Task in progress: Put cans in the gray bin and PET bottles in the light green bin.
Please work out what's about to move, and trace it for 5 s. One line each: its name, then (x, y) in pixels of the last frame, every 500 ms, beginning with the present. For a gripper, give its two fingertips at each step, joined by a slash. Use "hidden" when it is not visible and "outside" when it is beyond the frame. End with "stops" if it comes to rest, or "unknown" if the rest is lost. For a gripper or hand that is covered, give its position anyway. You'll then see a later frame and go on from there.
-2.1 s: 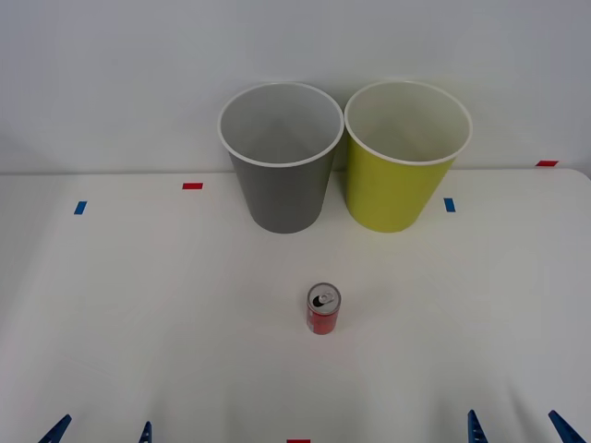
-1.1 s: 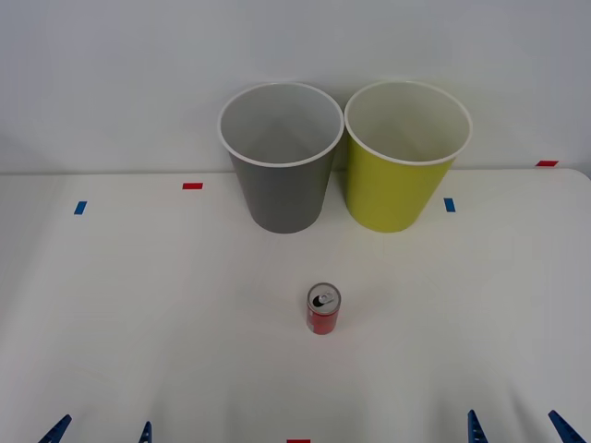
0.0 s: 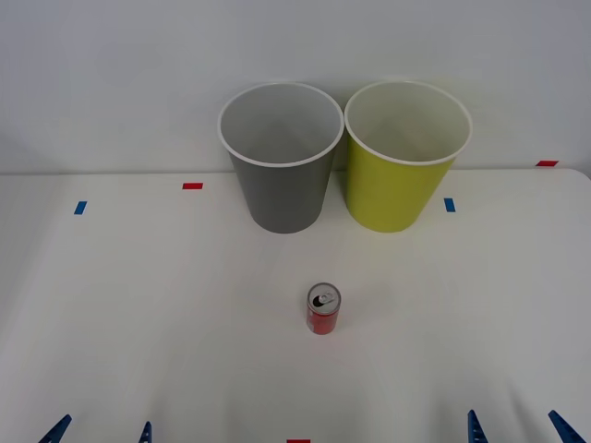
robot's left gripper: (145, 427)/(71, 420) (151, 434)/(79, 420) (176, 427)/(113, 395) (206, 416)/(151, 373) (240, 396)/(192, 348) (264, 379)/(219, 330) (287, 365)/(243, 318) (310, 349)/(266, 304) (330, 343)/(287, 297) (340, 334)/(297, 289) (349, 326)/(306, 282)

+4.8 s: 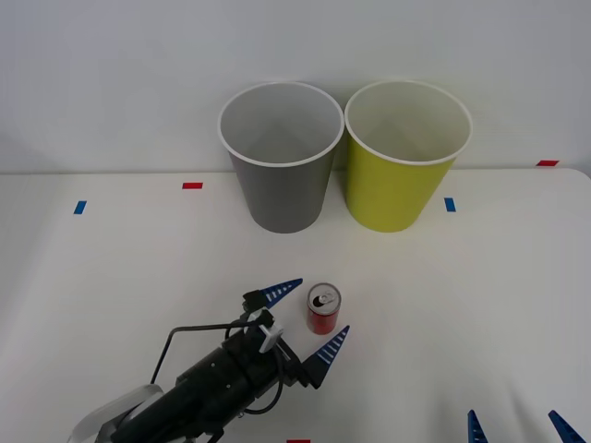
red soda can: (323, 308) (323, 308) (323, 308) (324, 310) (325, 311) (318, 300) (293, 270) (260, 231) (241, 168) (228, 94) (247, 48)
robot's left gripper: (345, 329)/(302, 284) (356, 324)/(313, 281) (361, 322)/(318, 279) (350, 309)/(328, 286) (341, 299)/(339, 297) (338, 295)/(337, 293) (314, 260)/(312, 258) (284, 224)/(282, 222) (235, 152)/(232, 150) (228, 59)/(225, 57) (265, 28)/(262, 27)

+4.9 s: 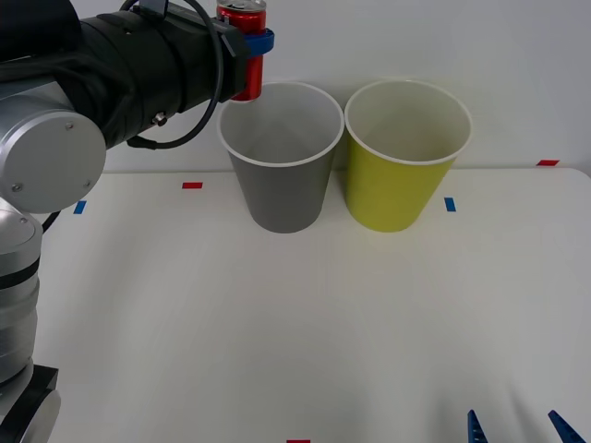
red soda can: (240, 49) (290, 45) (298, 52) (296, 55) (289, 55) (285, 109) (284, 163) hidden hidden hidden hidden
robot's left gripper: (259, 31)/(256, 30) (307, 31)/(304, 31) (319, 39)/(317, 38) (308, 39)/(306, 39) (300, 40)/(297, 39) (312, 44)/(277, 33) (309, 43)/(250, 22) (270, 91)/(209, 64) (228, 159)/(165, 133) (212, 223)/(150, 200) (213, 254)/(150, 240)

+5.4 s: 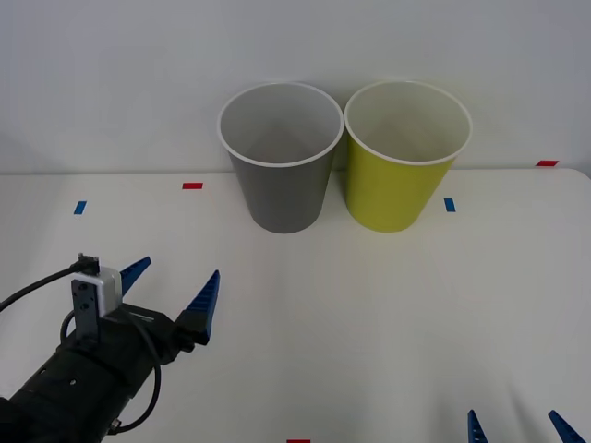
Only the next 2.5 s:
robot's left gripper: (214, 276)/(151, 263) (215, 321)/(154, 305) (203, 355)/(140, 334) (177, 411)/(106, 391) (165, 438)/(89, 424) (166, 439)/(90, 425)

